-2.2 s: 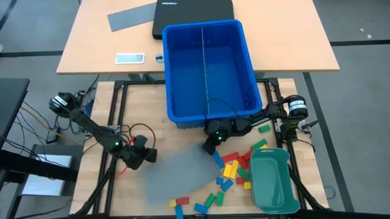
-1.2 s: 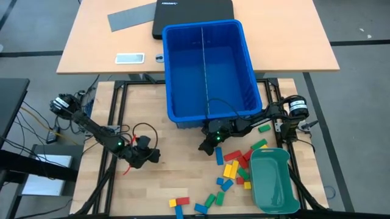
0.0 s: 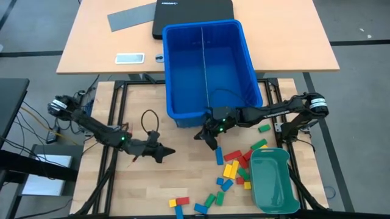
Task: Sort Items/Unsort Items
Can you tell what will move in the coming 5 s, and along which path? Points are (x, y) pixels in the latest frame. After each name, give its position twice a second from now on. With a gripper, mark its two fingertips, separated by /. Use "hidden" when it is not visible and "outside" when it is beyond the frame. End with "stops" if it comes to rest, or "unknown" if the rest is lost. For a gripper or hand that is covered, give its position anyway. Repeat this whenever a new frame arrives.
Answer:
robot's left gripper: (176, 151)/(176, 151) (185, 137)/(185, 137) (187, 121)/(187, 121) (186, 113)/(186, 113) (183, 114)/(183, 114) (183, 120)/(183, 120) (184, 126)/(184, 126) (179, 115)/(179, 115) (172, 112)/(172, 112) (183, 120)/(183, 120) (178, 111)/(178, 112)
robot's right gripper: (194, 137)/(194, 137) (196, 129)/(196, 129) (198, 123)/(198, 123) (201, 117)/(201, 116) (201, 117)/(201, 114) (213, 125)/(213, 122) (218, 129)/(218, 128) (217, 128)/(217, 128) (218, 129)/(218, 129) (219, 126)/(219, 126) (226, 138)/(226, 138)

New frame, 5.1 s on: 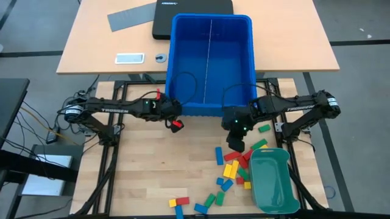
robot's left gripper: (177, 110)/(177, 110) (180, 106)/(180, 106) (185, 109)/(185, 109) (185, 110)/(185, 110) (185, 110)/(185, 110) (186, 111)/(186, 111) (186, 111)/(186, 111) (186, 111)/(186, 111) (188, 106)/(188, 106) (183, 101)/(183, 101) (181, 99)/(181, 99)
robot's right gripper: (227, 142)/(228, 140) (225, 150)/(226, 147) (220, 147)/(225, 144) (215, 151)/(223, 149) (214, 151)/(223, 150) (216, 152)/(224, 151) (218, 150)/(221, 149) (215, 146)/(219, 145) (205, 112)/(206, 111) (198, 87)/(205, 85) (195, 95)/(204, 93)

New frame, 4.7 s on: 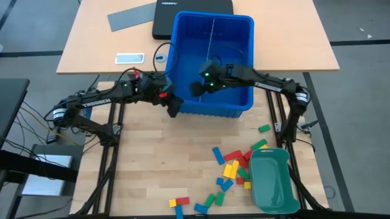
robot's left gripper: (183, 100)/(183, 100) (180, 100)/(180, 100) (179, 98)/(179, 98) (178, 96)/(178, 96) (178, 95)/(178, 95) (179, 89)/(179, 89) (176, 93)/(176, 93) (177, 96)/(177, 96) stops
robot's right gripper: (195, 91)/(204, 89) (199, 93)/(204, 92) (204, 91)/(204, 91) (202, 93)/(204, 92) (195, 79)/(202, 76) (189, 80)/(190, 80) (196, 91)/(196, 91) (211, 99)/(211, 98) (214, 110)/(216, 103) (214, 111)/(215, 105) (215, 111)/(216, 106)

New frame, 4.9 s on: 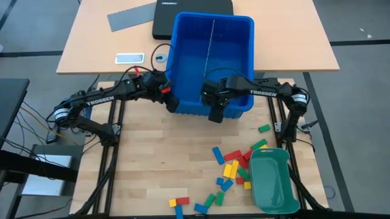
large blue bin with divider: (211, 64) (211, 64) (211, 64) (211, 63) (209, 62) (202, 61) stops
robot's left gripper: (178, 98)/(178, 99) (178, 98)/(178, 98) (179, 97)/(179, 98) (182, 94)/(182, 94) (182, 93)/(182, 93) (182, 93)/(182, 93) (182, 93)/(182, 93) (182, 93)/(182, 94) (182, 93)/(182, 94) (183, 97)/(183, 97) (184, 92)/(184, 92)
robot's right gripper: (214, 110)/(216, 105) (216, 112)/(216, 109) (216, 105)/(217, 103) (215, 104)/(216, 101) (214, 103)/(215, 100) (213, 103)/(214, 97) (212, 102)/(215, 90) (208, 103)/(211, 92) (207, 100)/(207, 99) (211, 92)/(211, 91) (205, 97)/(205, 97)

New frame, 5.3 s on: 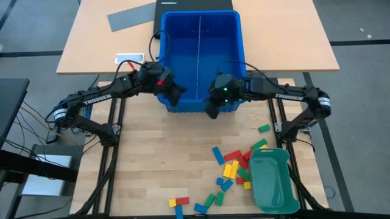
robot's left gripper: (187, 89)/(187, 89) (192, 86)/(192, 87) (191, 93)/(191, 93) (186, 92)/(186, 92) (184, 96)/(184, 96) (173, 113)/(173, 113) (166, 128)/(166, 128) (163, 137)/(163, 137) (161, 147)/(161, 147) (170, 161)/(170, 161) (173, 188)/(173, 188)
robot's right gripper: (205, 100)/(205, 100) (211, 99)/(211, 99) (211, 100)/(211, 100) (211, 98)/(211, 98) (212, 94)/(212, 94) (216, 99)/(216, 99) (216, 101)/(216, 101) (216, 103)/(216, 103) (215, 116)/(215, 115) (217, 130)/(217, 128) (220, 140)/(219, 136)

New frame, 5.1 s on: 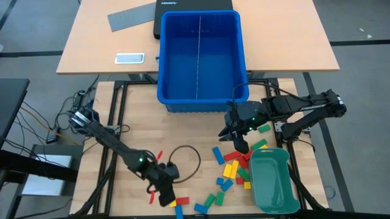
small yellow cube: (172, 203) (172, 203) hidden hidden hidden hidden hidden hidden hidden hidden (168, 187)
red rectangular block: (183, 201) (183, 201) (183, 201) (183, 201) (183, 201) hidden hidden hidden hidden hidden (190, 193)
robot's left gripper: (173, 192)/(174, 193) (172, 214)/(172, 216) (170, 199)/(170, 199) (176, 203)/(176, 203) (178, 210)/(178, 210) (181, 211)/(181, 211) (180, 204)/(180, 204) (181, 198)/(181, 198) (177, 212)/(177, 212) (177, 199)/(177, 199) (182, 186)/(182, 186)

